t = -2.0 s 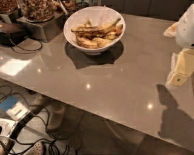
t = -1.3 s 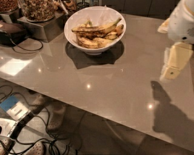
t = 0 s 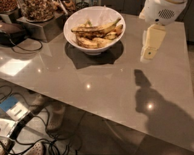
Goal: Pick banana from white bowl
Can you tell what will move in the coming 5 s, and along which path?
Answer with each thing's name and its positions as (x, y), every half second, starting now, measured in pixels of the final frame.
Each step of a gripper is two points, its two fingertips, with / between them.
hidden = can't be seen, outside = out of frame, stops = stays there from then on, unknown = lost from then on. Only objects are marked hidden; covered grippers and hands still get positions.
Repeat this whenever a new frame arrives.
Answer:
robot gripper: (145, 62)/(139, 17) (133, 47)/(129, 5) (124, 36)/(121, 1) (115, 28)/(113, 0) (105, 22)/(105, 0) (97, 17)/(98, 0) (91, 16)/(92, 0) (90, 19)/(92, 1) (90, 24)/(91, 5) (89, 28)/(91, 10) (90, 33)/(91, 14)

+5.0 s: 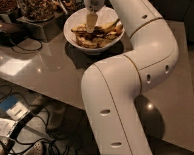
brown-spotted banana: (97, 29) (97, 29) (97, 29) (97, 29) (97, 29) (98, 25) (102, 20) (104, 18) (106, 18) (108, 21) (109, 25)
robot gripper: (90, 33)/(91, 14) (92, 36)/(93, 19) (93, 37)/(94, 22) (94, 36)/(94, 24) (94, 35)/(95, 27) (96, 30)/(96, 22) (99, 25)/(100, 17) (100, 24)/(101, 15) (102, 24)/(103, 15) (104, 27)/(105, 18) (105, 31)/(106, 21)

